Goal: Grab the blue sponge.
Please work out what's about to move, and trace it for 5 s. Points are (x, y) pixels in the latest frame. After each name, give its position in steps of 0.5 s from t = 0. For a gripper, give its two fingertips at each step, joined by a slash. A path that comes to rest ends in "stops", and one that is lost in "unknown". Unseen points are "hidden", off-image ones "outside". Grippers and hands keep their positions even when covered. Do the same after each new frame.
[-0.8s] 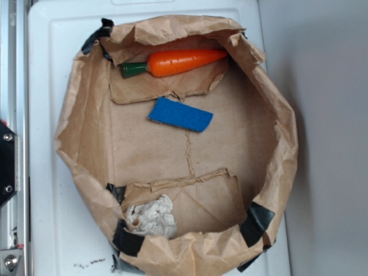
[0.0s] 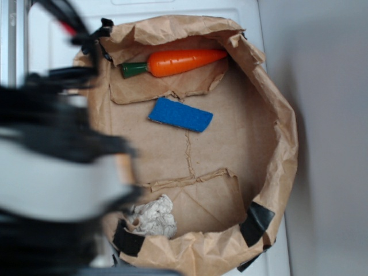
robot's right gripper: (83, 152)/(87, 247) (253, 167)/(245, 244) (254, 160)/(246, 237) (201, 116)/(178, 183) (197, 99)/(170, 157) (199, 106)/(174, 159) (191, 118)/(173, 168) (185, 126)/(169, 175) (178, 104)/(159, 152) (188, 112)/(172, 159) (192, 120)/(178, 167)

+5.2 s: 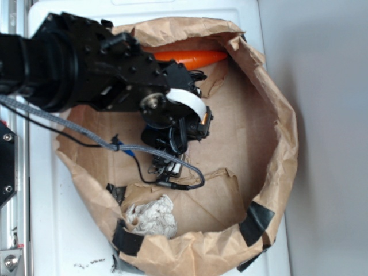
blue sponge: (174, 121) (166, 131) (164, 133) (164, 140) stops
robot's right gripper: (186, 123)/(172, 169) (172, 126)/(154, 174) (188, 118)/(171, 167) (199, 120)/(186, 166) (206, 127)/(202, 157) (207, 142)/(206, 158) (200, 125)/(197, 169) (183, 104)/(184, 159) (163, 103)/(175, 154) (152, 122)/(166, 170) (159, 131)/(173, 178)

